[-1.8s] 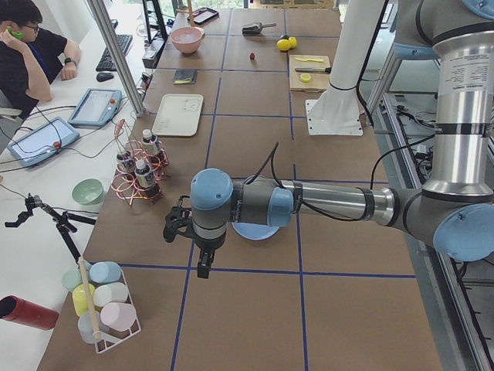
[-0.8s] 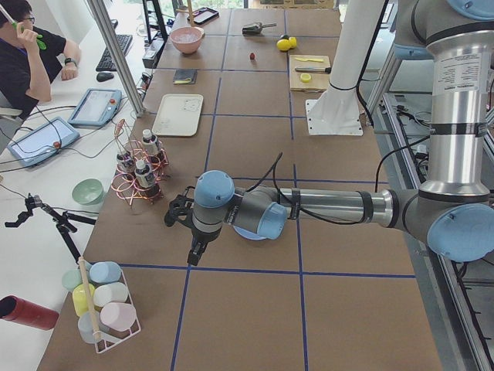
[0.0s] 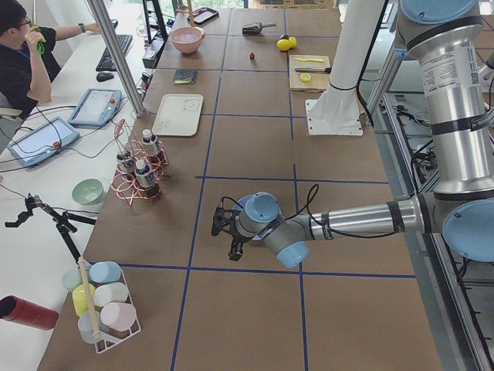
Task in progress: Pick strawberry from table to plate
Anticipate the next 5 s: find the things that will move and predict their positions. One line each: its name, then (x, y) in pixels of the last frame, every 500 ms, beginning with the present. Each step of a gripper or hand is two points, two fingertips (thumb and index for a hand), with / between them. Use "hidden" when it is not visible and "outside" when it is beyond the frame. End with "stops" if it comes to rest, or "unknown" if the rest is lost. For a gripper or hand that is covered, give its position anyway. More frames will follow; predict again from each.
blue plate: (257, 218) (257, 218) (257, 218) (257, 215) (256, 211) (242, 174) (224, 131) (237, 113) (244, 111) (248, 112) (251, 113)
left gripper: (233, 260)/(236, 254) (243, 255)/(246, 249) (253, 250)/(255, 244) (257, 246)/(258, 240) (260, 241)/(260, 236) (250, 199)/(249, 194) (236, 150)/(236, 146) (251, 128)/(251, 125) (255, 125)/(255, 121) (257, 126)/(257, 121) (253, 125)/(254, 120)
human hand (bare wrist) on the left: (36, 32)/(38, 26) (39, 32)/(41, 27) (42, 33)/(45, 28) (60, 46)/(64, 46) (78, 59)/(84, 64) (82, 60)/(89, 64) (85, 60)/(92, 61) (82, 63)/(89, 66) stops
human hand (wristwatch) on the right: (97, 32)/(104, 28) (108, 30)/(115, 25) (116, 30)/(124, 24) (88, 48)/(89, 48) (60, 67)/(54, 72) (55, 69)/(49, 74) (53, 69)/(48, 73) stops

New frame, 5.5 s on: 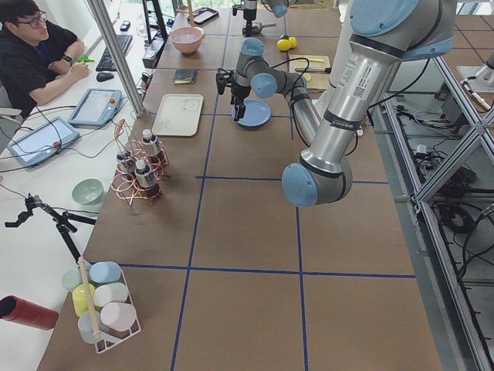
left gripper: (236, 121)/(242, 117) (233, 121)/(239, 117) (233, 121)/(238, 117) (233, 122)/(238, 118) (230, 124)/(234, 120) (221, 129)/(226, 125) (213, 134)/(217, 129) (208, 151)/(211, 147) (205, 167)/(208, 163) (208, 176)/(210, 171) (208, 178)/(210, 173)
right gripper: (249, 36)/(249, 32) (252, 50)/(252, 46) (252, 54)/(252, 50) (252, 56)/(252, 53) (250, 57)/(250, 54) (245, 57)/(245, 54) (240, 56)/(240, 53) (244, 78)/(244, 75) (248, 97)/(248, 94) (249, 105)/(249, 102) (249, 107)/(249, 103)
human hand (bare wrist) on the left: (83, 66)/(89, 68) (83, 66)/(89, 68) (83, 66)/(89, 68) (83, 66)/(89, 68) (83, 66)/(89, 68) (83, 66)/(89, 68) (83, 66)/(89, 68) (83, 66)/(89, 68) (82, 65)/(88, 67) (80, 63)/(86, 66) (73, 62)/(79, 64)

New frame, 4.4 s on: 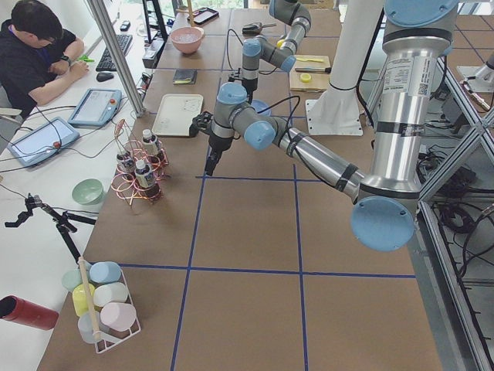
left gripper: (208, 175)/(210, 171) (208, 177)/(210, 173) (208, 179)/(210, 175) (205, 181)/(208, 177) (201, 184)/(204, 179) (190, 220)/(195, 215) (183, 257)/(189, 252) (192, 274)/(199, 271) (198, 285)/(205, 282) (202, 289)/(209, 286) (203, 288)/(210, 284)
right gripper: (249, 105)/(249, 102) (249, 106)/(249, 103) (249, 108)/(249, 104) (244, 99)/(244, 96) (237, 82)/(237, 78) (235, 48)/(235, 45) (235, 19)/(235, 15) outside outside outside outside
human hand (bare wrist) on the left: (81, 63)/(87, 66) (74, 62)/(80, 64) (67, 60)/(73, 63) (64, 59)/(69, 62) stops

